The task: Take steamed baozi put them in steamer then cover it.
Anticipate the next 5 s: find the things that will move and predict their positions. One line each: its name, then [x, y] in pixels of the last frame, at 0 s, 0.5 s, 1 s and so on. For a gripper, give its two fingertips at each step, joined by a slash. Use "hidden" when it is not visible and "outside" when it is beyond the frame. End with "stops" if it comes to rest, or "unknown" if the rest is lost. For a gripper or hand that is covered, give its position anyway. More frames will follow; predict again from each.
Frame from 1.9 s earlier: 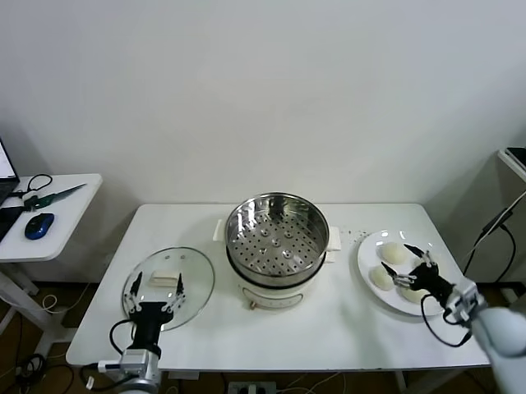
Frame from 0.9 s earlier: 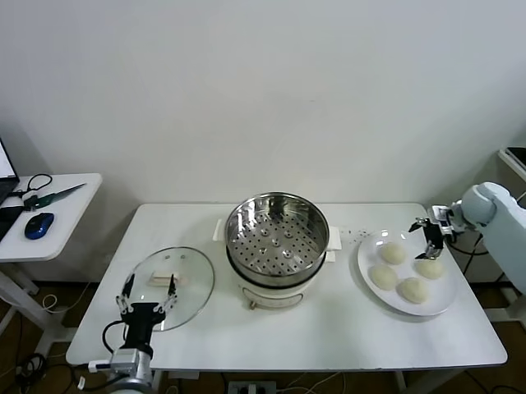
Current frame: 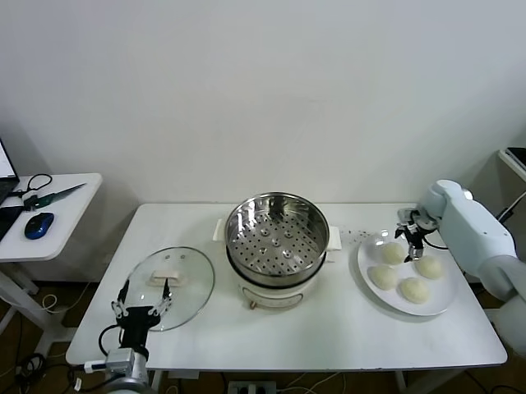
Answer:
white baozi: [394, 253] [394, 253] [393, 252] [386, 234] [356, 200] [308, 191] [281, 207] [277, 217] [278, 220] stops
robot's left gripper: [128, 280]/[166, 278] [129, 283]/[166, 281] [130, 284]/[167, 283] [128, 286]/[166, 284] [129, 287]/[166, 285] [131, 290]/[168, 288] [125, 293]/[163, 291] stops
robot's right gripper: [397, 242]/[405, 266] [393, 245]/[401, 269] [392, 247]/[400, 267] [386, 227]/[395, 247] [345, 184]/[362, 202] [286, 187]/[311, 195] [266, 211]/[291, 212] [268, 224]/[293, 224] [268, 218]/[297, 220] [294, 190]/[320, 206] [357, 201]/[367, 229]

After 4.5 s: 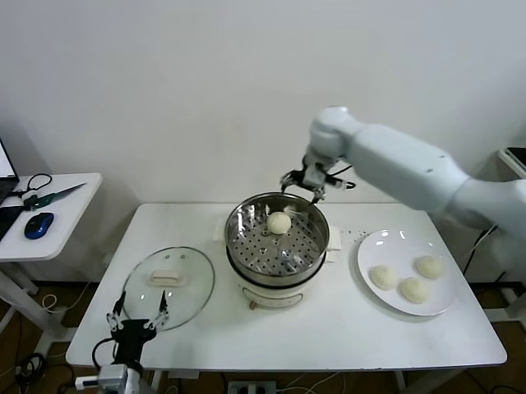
white baozi: [383, 277] [383, 277] [383, 277] [383, 277] [382, 277] [380, 260] [352, 215] [304, 202] [266, 224] [254, 243] [255, 245]
robot's left gripper: [125, 291]/[163, 290] [124, 293]/[162, 292] [124, 297]/[163, 296] [127, 300]/[165, 299] [129, 301]/[167, 301] [129, 301]/[167, 301] [134, 301]/[172, 301] [139, 299]/[177, 299] [138, 296]/[176, 296] [138, 294]/[176, 293] [138, 291]/[176, 290]
robot's right gripper: [294, 190]/[320, 206] [357, 201]/[367, 229] [384, 248]/[392, 275] [384, 264]/[392, 291] [382, 269]/[388, 292] [381, 256]/[386, 278] [351, 195]/[355, 217] [291, 188]/[294, 211] [262, 223]/[267, 245] [254, 235]/[260, 257] [261, 225]/[268, 251]

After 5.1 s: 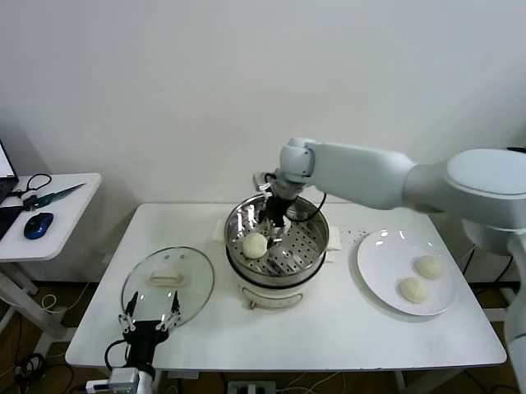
white baozi: [414, 290] [414, 290] [414, 290] [414, 290] [414, 288] [414, 287] [403, 263] [360, 221] [312, 221] [285, 256] [282, 263]
robot's left gripper: [137, 291]/[176, 290] [132, 290]/[171, 289] [128, 292]/[168, 290] [127, 295]/[166, 293] [124, 301]/[163, 299] [123, 303]/[163, 301] [127, 302]/[166, 301] [127, 300]/[166, 298] [123, 302]/[163, 300] stops
robot's right gripper: [266, 220]/[274, 246] [318, 204]/[327, 231] [383, 232]/[393, 260] [409, 268]/[422, 296] [412, 277]/[425, 305] [411, 281]/[423, 305] [399, 258]/[415, 280] [347, 204]/[371, 217] [288, 221]/[316, 226] [272, 259]/[300, 259] [267, 266]/[299, 264]

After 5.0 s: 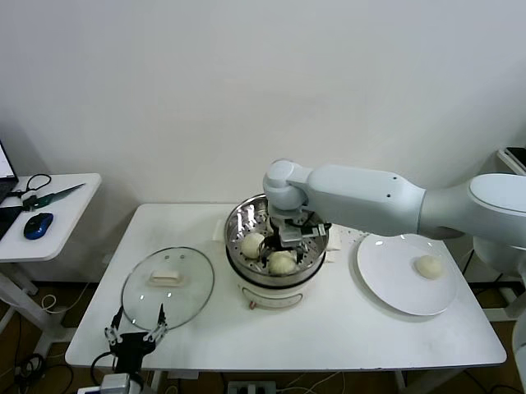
white baozi: [429, 267] [429, 267] [429, 267] [429, 267] [429, 267] [429, 267] [429, 267] [423, 256] [408, 228] [363, 199] [320, 206]
robot's left gripper: [123, 305]/[161, 303] [124, 304]/[163, 301] [128, 299]/[167, 297] [127, 301]/[166, 300] [125, 304]/[164, 303] [125, 306]/[164, 305] [127, 306]/[166, 304] [126, 306]/[165, 305] [132, 303]/[171, 303] [146, 303]/[184, 305] [151, 304]/[189, 308]
robot's right gripper: [267, 266]/[299, 264] [275, 239]/[307, 241] [323, 196]/[344, 219] [391, 217]/[402, 244] [428, 244]/[437, 271] [434, 256]/[441, 282] [429, 257]/[437, 283] [430, 259]/[436, 281] [417, 233]/[422, 254] [360, 181]/[365, 203] [319, 200]/[325, 224]

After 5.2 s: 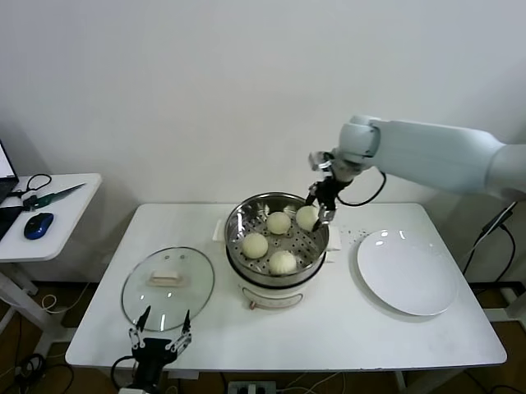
white baozi: [308, 218] [302, 236] stops
robot's left gripper: [151, 305]/[188, 309] [148, 305]/[186, 308] [152, 305]/[189, 308] [153, 305]/[189, 309] [145, 300]/[182, 303] [133, 292]/[172, 297] [121, 274]/[153, 289] [162, 271]/[170, 291] [166, 264]/[168, 285] [165, 253]/[168, 273] [167, 252]/[170, 267]
robot's right gripper: [308, 210]/[315, 233] [302, 227]/[309, 249] [301, 224]/[308, 249] [301, 212]/[308, 238] [299, 186]/[299, 214] [322, 163]/[305, 187] [364, 181]/[340, 196] [400, 218]/[373, 228] [415, 242]/[388, 250] [415, 252]/[387, 261] [412, 258]/[385, 268]

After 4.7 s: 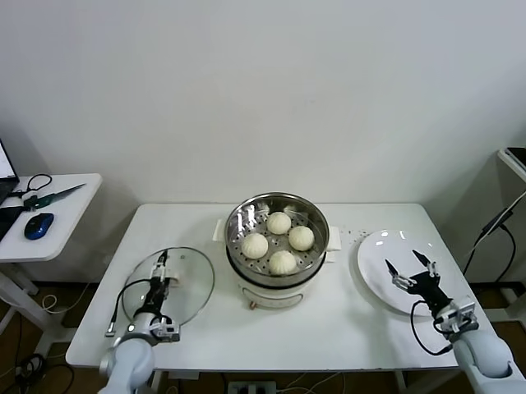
glass lid with white handle: [168, 289] [168, 289] [154, 283] [139, 277] [146, 256] [172, 240] [217, 237] [262, 234] [274, 233] stops
robot's left gripper: [166, 251]/[170, 271] [168, 256]/[170, 266] [166, 259]/[166, 261] [144, 246]/[144, 248] [129, 219]/[130, 221] [171, 199]/[172, 201] [232, 192]/[232, 194] [267, 197]/[267, 199] [273, 197]/[273, 199] [274, 199]/[274, 201] [276, 200]/[276, 203]
robot's right gripper: [414, 255]/[386, 264] [411, 259]/[384, 269] [409, 260]/[383, 270] [411, 259]/[384, 269] [407, 256]/[381, 267] [403, 251]/[378, 262] [405, 254]/[379, 264] [406, 255]/[380, 266] [405, 257]/[380, 268] stops

